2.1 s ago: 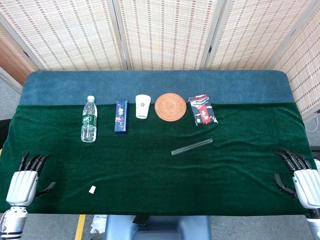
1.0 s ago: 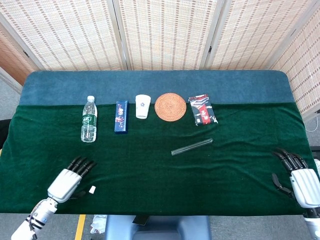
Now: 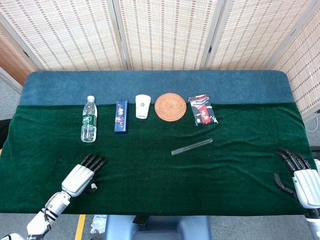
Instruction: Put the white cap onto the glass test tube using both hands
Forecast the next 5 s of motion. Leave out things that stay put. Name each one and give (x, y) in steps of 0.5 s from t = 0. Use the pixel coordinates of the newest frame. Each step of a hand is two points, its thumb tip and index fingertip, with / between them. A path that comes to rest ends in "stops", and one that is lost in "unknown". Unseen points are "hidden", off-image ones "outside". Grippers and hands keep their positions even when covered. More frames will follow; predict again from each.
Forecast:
white cap: (94, 187) (93, 185) (92, 184) (92, 184) (92, 184) (92, 184) (92, 184) (92, 183) (92, 183) (91, 180) (88, 173)
left robot hand: (95, 189)/(108, 160) (94, 185)/(105, 155) (92, 183)/(102, 153) (91, 184)/(99, 160) (93, 187)/(98, 175) (93, 187)/(97, 176) (92, 187)/(96, 176) (92, 186)/(95, 178) (92, 186)/(95, 178) (91, 183)/(93, 175) (88, 176)/(90, 169)
right robot hand: (275, 173)/(275, 152) (277, 173)/(276, 152) (277, 173)/(277, 152) (276, 174)/(276, 152) (275, 174)/(274, 152) (275, 174)/(274, 152) (274, 173)/(273, 152) (274, 173)/(273, 152) (273, 174)/(272, 152) (270, 173)/(269, 151) (253, 165)/(249, 144)

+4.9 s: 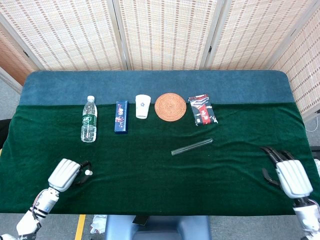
white cap: (89, 173) (87, 174) (85, 175) (85, 175) (84, 175) (83, 174) (83, 168) (95, 160) (112, 160) (126, 161) (129, 163)
glass test tube: (192, 147) (192, 147) (192, 147) (192, 147) (192, 147) (192, 147) (188, 148) (180, 153) (163, 158) (154, 161) (152, 160)
left robot hand: (88, 175)/(90, 169) (86, 177)/(88, 170) (84, 178)/(86, 171) (84, 178)/(86, 171) (83, 178)/(85, 171) (82, 177)/(83, 170) (82, 171)/(83, 164) (93, 164)/(94, 156) (110, 164)/(112, 156) (123, 165)/(126, 158) (127, 166)/(129, 159)
right robot hand: (263, 169)/(261, 147) (226, 156)/(220, 138) (202, 152)/(194, 136) (199, 151)/(194, 140) (196, 150)/(191, 143) (195, 150)/(191, 143) (191, 150)/(187, 142) (179, 156)/(178, 148) (162, 162)/(161, 154) (153, 164)/(151, 157) (150, 164)/(149, 156)

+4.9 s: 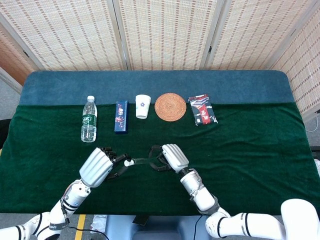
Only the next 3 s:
white cap: (129, 163) (129, 163) (129, 162) (130, 163) (130, 162) (134, 161) (146, 160)
glass test tube: (152, 160) (151, 161) (150, 161) (149, 161) (149, 161) (155, 158) (167, 155)
left robot hand: (126, 166)/(129, 158) (127, 166)/(129, 159) (126, 166)/(129, 158) (127, 166)/(130, 159) (127, 166)/(130, 159) (118, 163)/(123, 137) (107, 161)/(109, 133)
right robot hand: (150, 164)/(150, 156) (149, 164)/(148, 157) (149, 164)/(148, 157) (146, 165)/(145, 157) (145, 165)/(145, 157) (157, 161)/(156, 153) (171, 157)/(170, 148)

